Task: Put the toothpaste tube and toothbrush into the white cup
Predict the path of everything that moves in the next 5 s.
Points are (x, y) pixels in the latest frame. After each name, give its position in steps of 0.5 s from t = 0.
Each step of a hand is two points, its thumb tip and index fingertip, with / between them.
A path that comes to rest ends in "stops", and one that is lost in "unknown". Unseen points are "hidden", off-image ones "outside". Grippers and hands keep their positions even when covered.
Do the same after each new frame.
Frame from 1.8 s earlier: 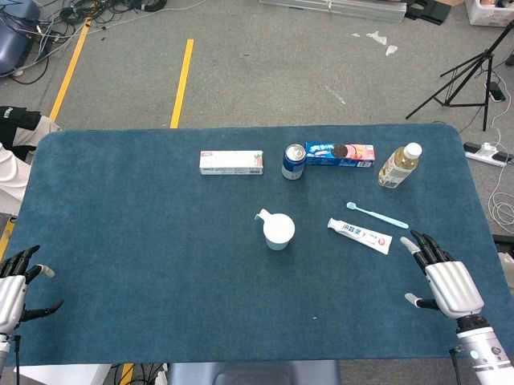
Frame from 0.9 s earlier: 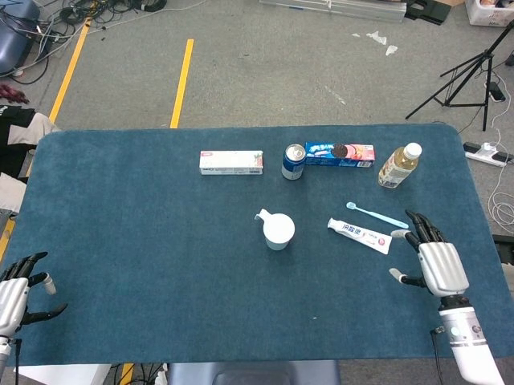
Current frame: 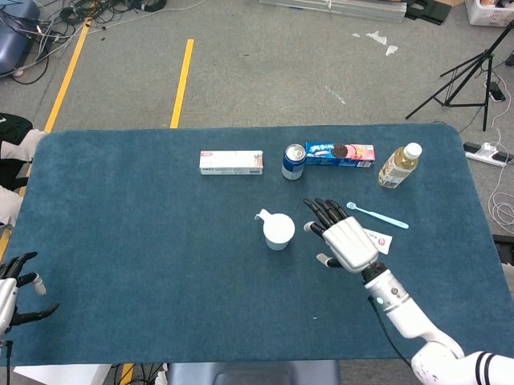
white cup with handle: (277, 230) (277, 230) (277, 230) (277, 230) (277, 230) (287, 230) (305, 233) (326, 250) (337, 259) (341, 262) (341, 262)
left robot hand: (59, 304)/(43, 294) (55, 305)/(38, 296) (53, 305)/(36, 296) (51, 304)/(34, 296) (50, 304)/(33, 296) (50, 305)/(34, 297) stops
right robot hand: (317, 256)/(305, 229) (303, 248)/(290, 227) (294, 245)/(282, 226) (289, 243)/(279, 229) (288, 242)/(281, 232) (297, 242)/(290, 233) (314, 249)/(308, 239) (335, 266)/(331, 256) (346, 275)/(342, 265) (352, 280)/(345, 266) (357, 284)/(344, 260)

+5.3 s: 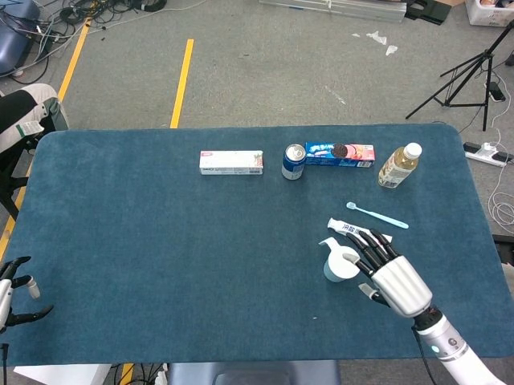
right robot hand: (360, 286)/(343, 256) (374, 254)/(367, 219) (367, 237)/(361, 204) (372, 240)/(366, 204) (369, 245)/(364, 211) (363, 245)/(357, 211) (363, 240)/(357, 206) (365, 233)/(361, 199) (351, 240)/(347, 212) (346, 237)/(345, 217) (343, 234)/(341, 219)

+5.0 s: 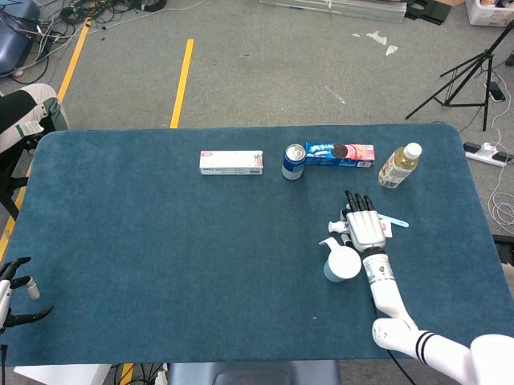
white toothpaste tube: (361, 228) (362, 229) (358, 223) (364, 218) (367, 225) (366, 244) (355, 262) (349, 263) (343, 261) (338, 261) (336, 261)
right robot hand: (343, 234)/(341, 219) (344, 233)/(344, 220) (348, 228)/(348, 215) (363, 225)/(366, 209) (369, 235)/(371, 217) (371, 255)/(371, 236) (360, 272)/(358, 252) (352, 273)/(351, 253) (346, 269)/(345, 250) (341, 269)/(339, 250) (339, 268)/(336, 247)

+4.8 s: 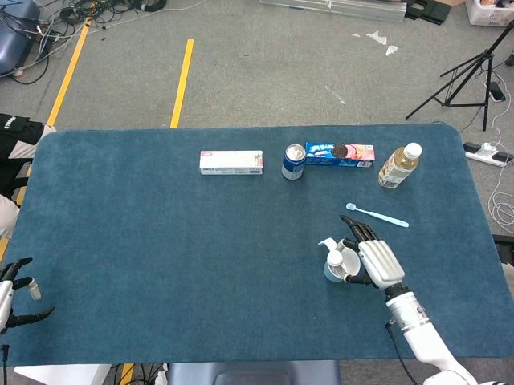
right robot hand: (338, 269)/(337, 250) (340, 266)/(334, 243) (349, 261)/(342, 228) (375, 231)/(375, 197) (379, 219)/(380, 199) (384, 216)/(386, 204) (385, 215)/(387, 205) (385, 216)/(388, 207) (382, 217)/(385, 209) (376, 218)/(379, 211) (373, 218)/(375, 211)

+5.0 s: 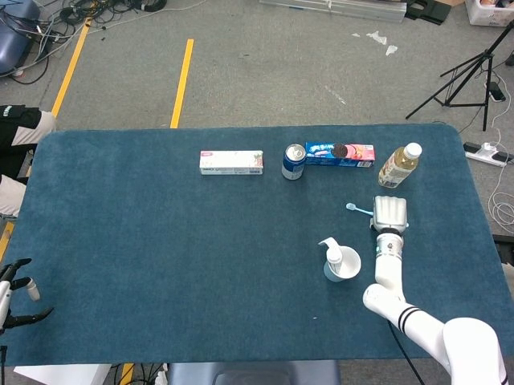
light blue toothbrush: (377, 216) (377, 216) (377, 217) (372, 214) (370, 211) (359, 221) (352, 237) (347, 242) (347, 245) (346, 250) (348, 252)
right robot hand: (373, 218)/(375, 211) (373, 218)/(375, 212) (372, 219)/(374, 213) (365, 216)/(369, 209) (366, 213)/(369, 205) (358, 227)/(360, 219) (353, 245)/(354, 235) (349, 249)/(349, 238) (348, 250)/(349, 239) (348, 253)/(348, 242) (350, 254)/(350, 244)

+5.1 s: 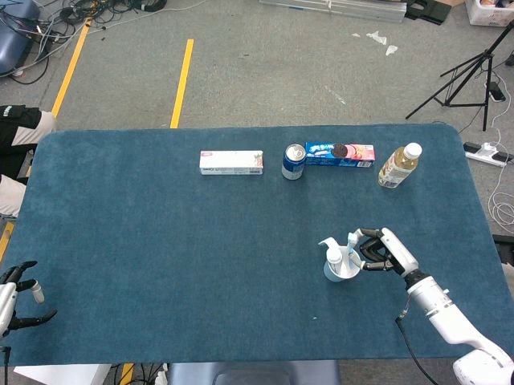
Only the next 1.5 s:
right robot hand: (351, 254)/(351, 244) (353, 257)/(352, 249) (357, 257)/(354, 246) (381, 261)/(379, 247)

